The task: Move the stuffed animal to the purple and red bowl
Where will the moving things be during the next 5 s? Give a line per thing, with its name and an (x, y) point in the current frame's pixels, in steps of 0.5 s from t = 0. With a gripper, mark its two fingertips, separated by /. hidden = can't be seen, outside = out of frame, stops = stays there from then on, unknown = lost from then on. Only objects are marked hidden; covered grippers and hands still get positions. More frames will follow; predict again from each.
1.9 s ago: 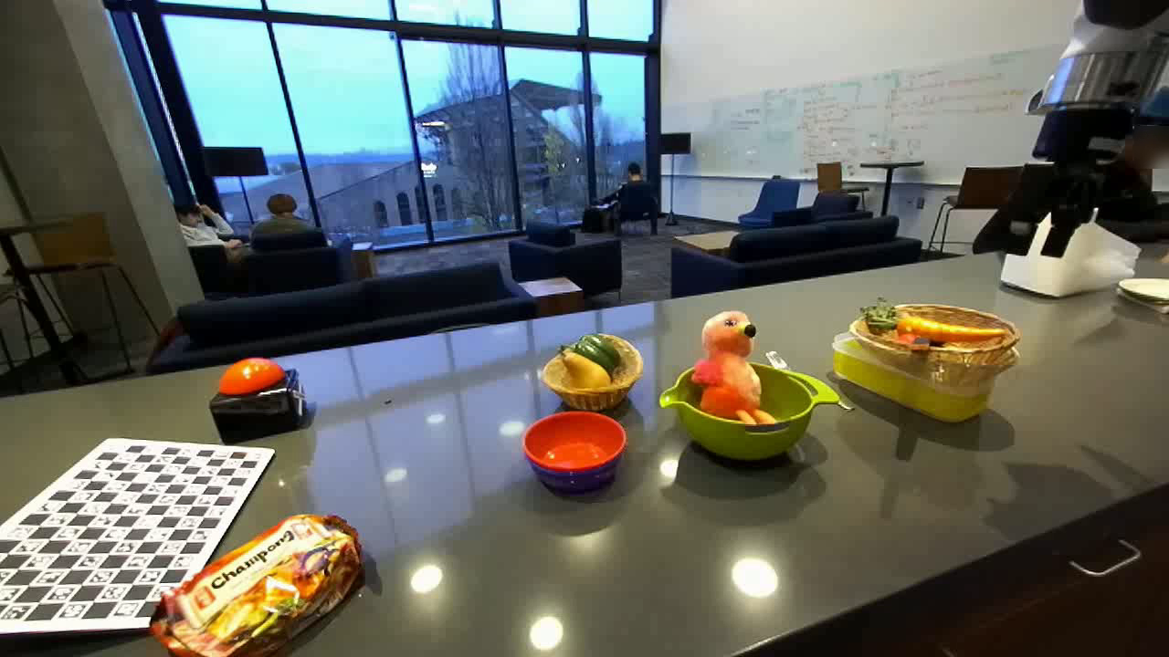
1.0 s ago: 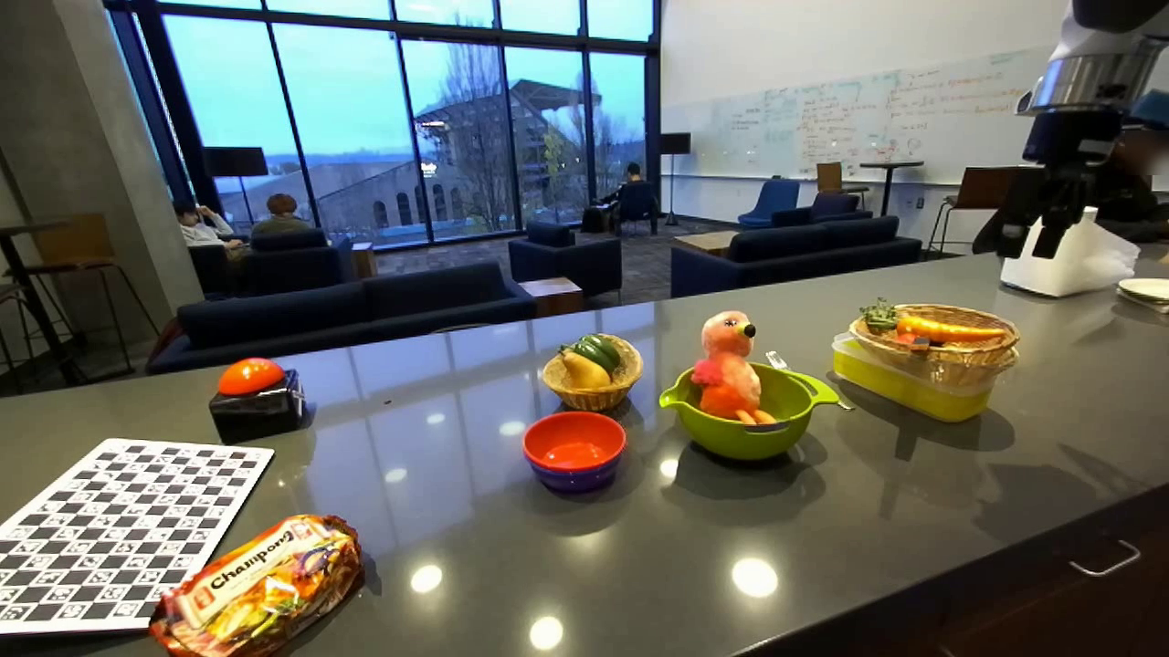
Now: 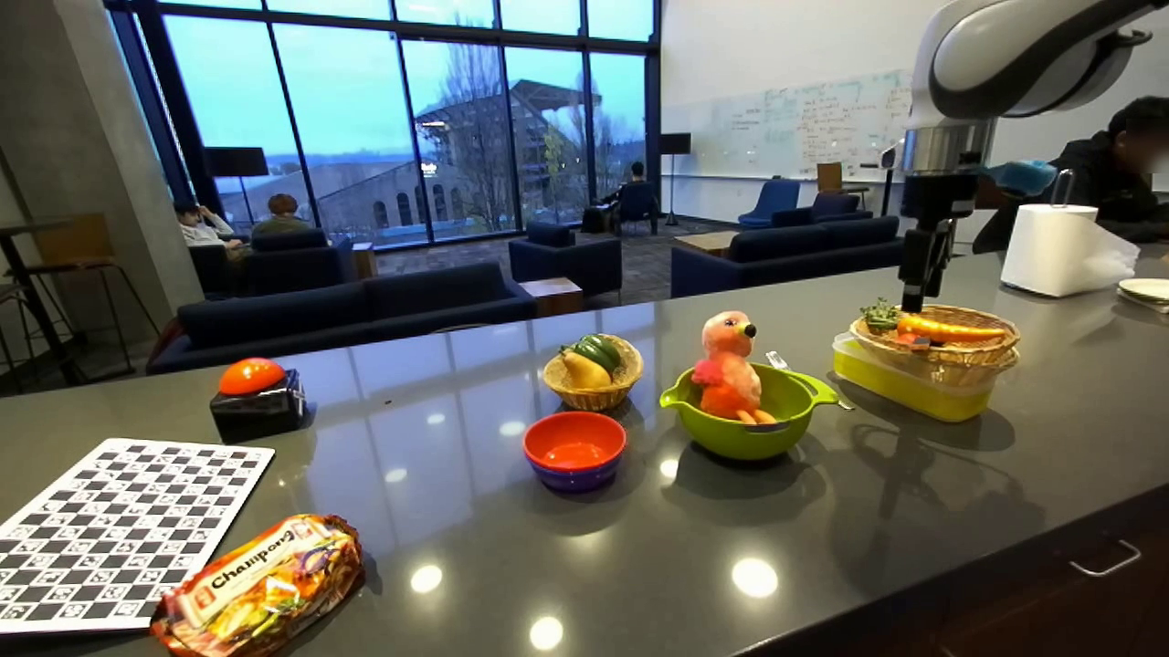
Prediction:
gripper: (927, 298)/(912, 312) (874, 318)/(869, 337) (837, 338)/(844, 364) (821, 344)/(840, 372) (827, 333)/(850, 363) (802, 338)/(822, 368) (738, 336)/(761, 368) (725, 324)/(743, 361) (737, 284)/(744, 325) (757, 284)/(760, 324) (742, 321)/(744, 359)

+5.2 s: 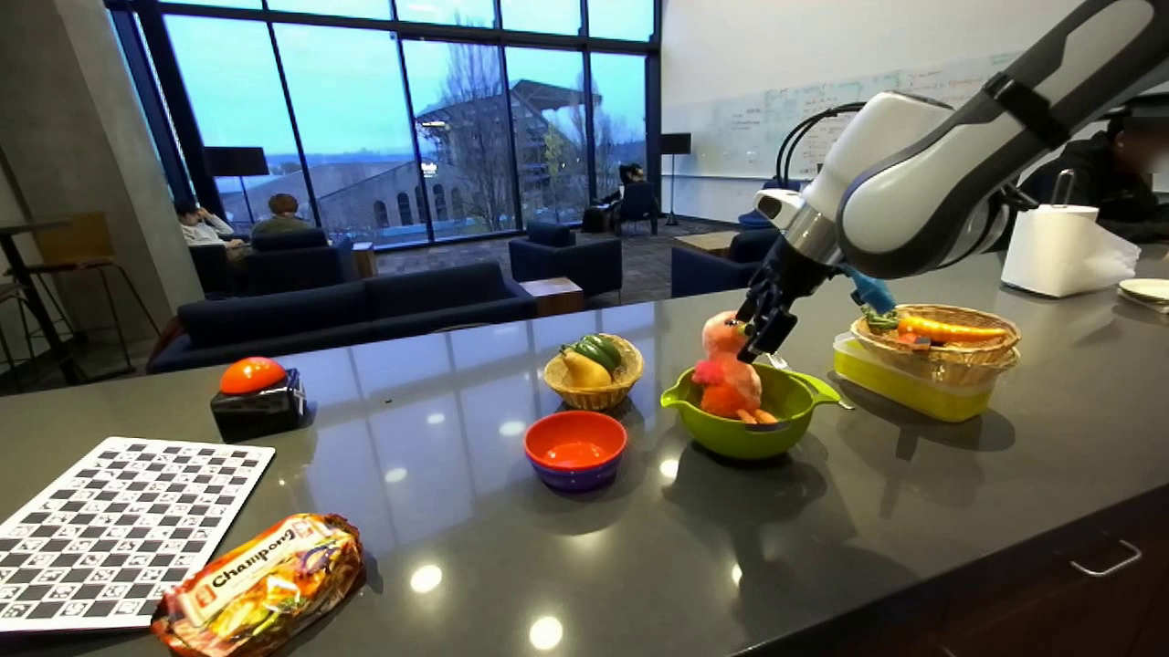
pink flamingo plush: (731, 372) (731, 372) (731, 372) (730, 372) (728, 370) (727, 370) (727, 372) (730, 375) (740, 378) (743, 359) (737, 340)
gripper: (739, 322)/(742, 360) (740, 312)/(741, 349) (730, 307)/(730, 342) (727, 311)/(726, 343) (727, 333)/(727, 354) (727, 340)/(726, 352) (723, 340)/(723, 352) (732, 347)/(732, 361) (743, 342)/(742, 357) (746, 316)/(744, 332) (740, 295)/(739, 312)

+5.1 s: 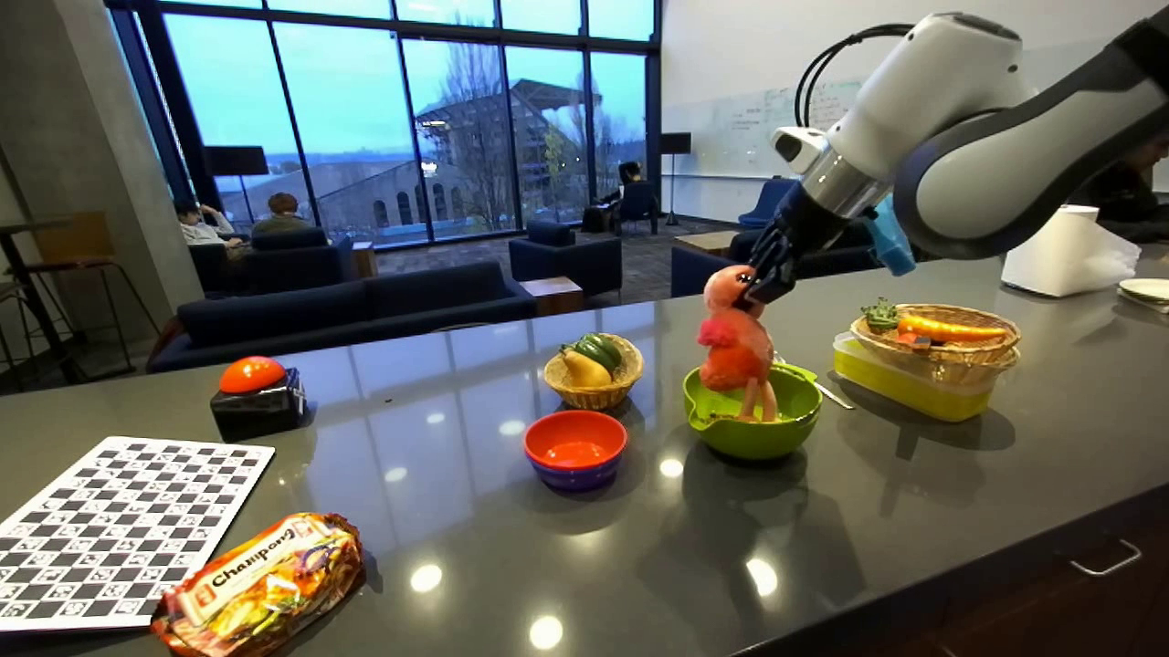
pink flamingo plush: (736, 338) (726, 309) (712, 298) (683, 306) (650, 322) (617, 339) (589, 357) (579, 369) (580, 387) (588, 400) (593, 403)
gripper: (739, 290)/(738, 307) (731, 253)/(729, 271) (719, 239)/(718, 258) (684, 245)/(683, 264) (650, 258)/(649, 275) (615, 284)/(614, 301) (585, 298)/(586, 316) (571, 310)/(572, 327) (571, 330)/(573, 347) (579, 344)/(581, 360) (586, 347)/(588, 363)

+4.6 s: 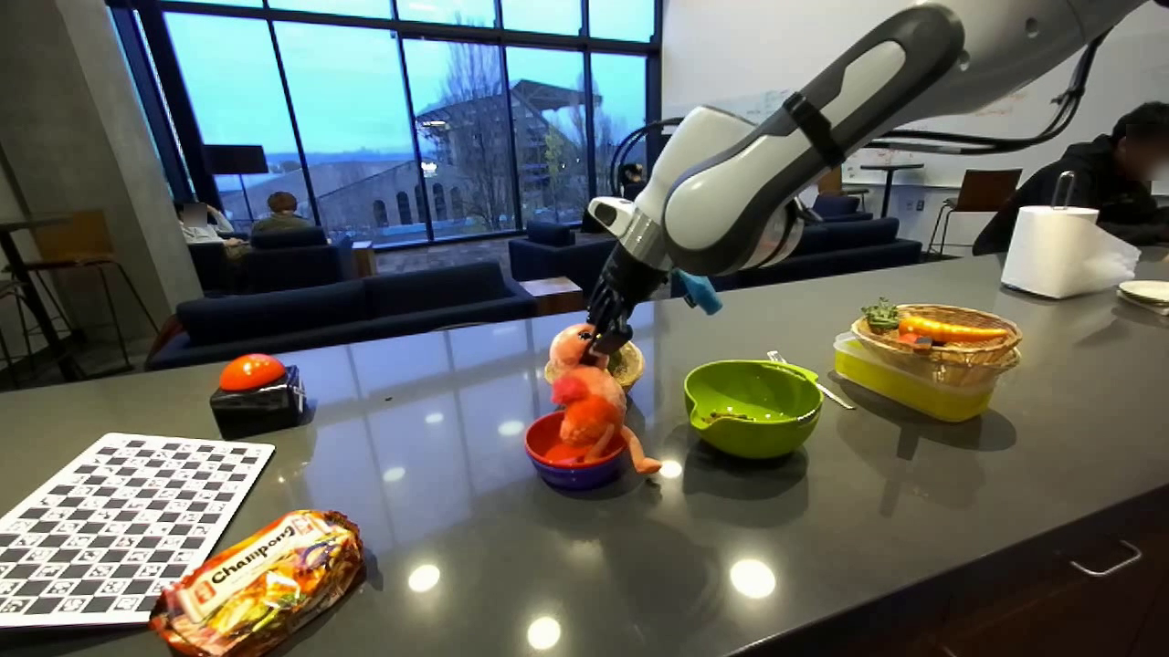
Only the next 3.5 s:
gripper: (582, 346)/(584, 362) (587, 347)/(589, 363) (588, 335)/(594, 369) (583, 320)/(589, 359) (593, 268)/(595, 310) (669, 231)/(662, 270) (758, 234)/(741, 268) (822, 247)/(803, 278)

